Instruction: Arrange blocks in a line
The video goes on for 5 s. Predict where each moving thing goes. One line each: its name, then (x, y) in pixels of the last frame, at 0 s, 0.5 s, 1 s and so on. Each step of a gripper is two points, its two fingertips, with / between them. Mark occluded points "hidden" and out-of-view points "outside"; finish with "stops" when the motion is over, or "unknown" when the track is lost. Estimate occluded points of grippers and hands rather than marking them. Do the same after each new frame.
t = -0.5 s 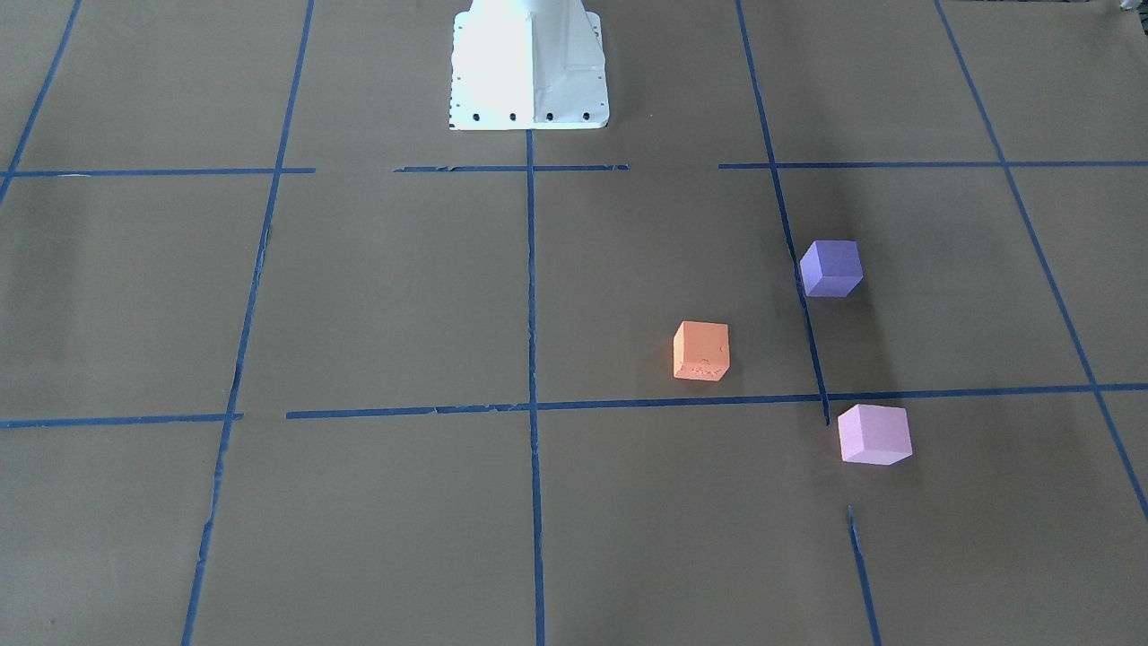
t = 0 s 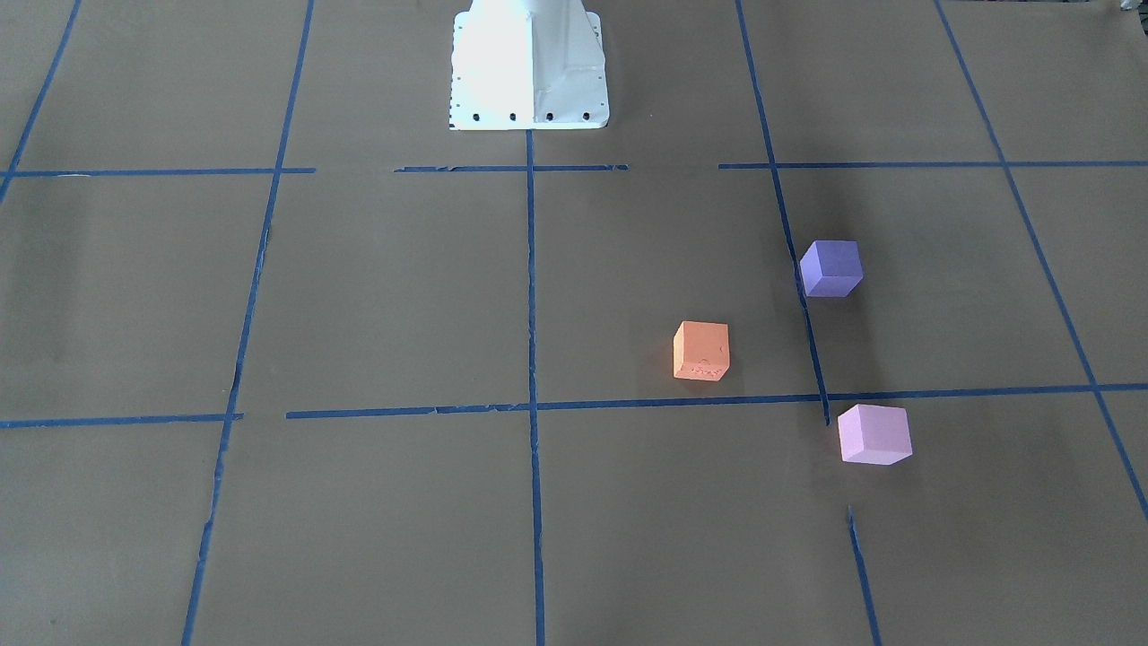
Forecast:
orange cube: (701, 350) (701, 350) (701, 350) (701, 350) (701, 350) (701, 350) (710, 356) (762, 354) (825, 350) (848, 348) (848, 348)
robot's left gripper: outside outside/(1091, 282) (908, 328)/(842, 315) (750, 329)/(686, 324) (736, 340)/(674, 343) (731, 349)/(671, 352) (722, 355)/(675, 356) (791, 354)/(753, 354) (856, 350)/(819, 352) (869, 347)/(820, 350) (913, 352)/(852, 357)

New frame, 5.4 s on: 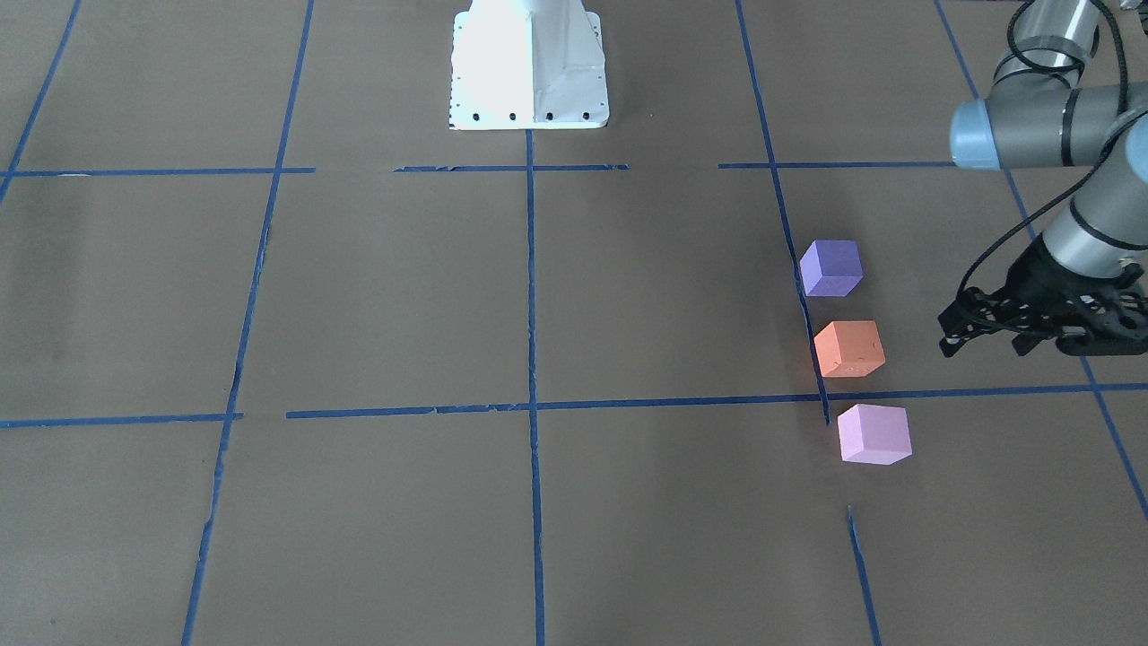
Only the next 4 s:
robot's left gripper: (1014, 352)/(946, 352) outside/(1112, 296) outside outside stops

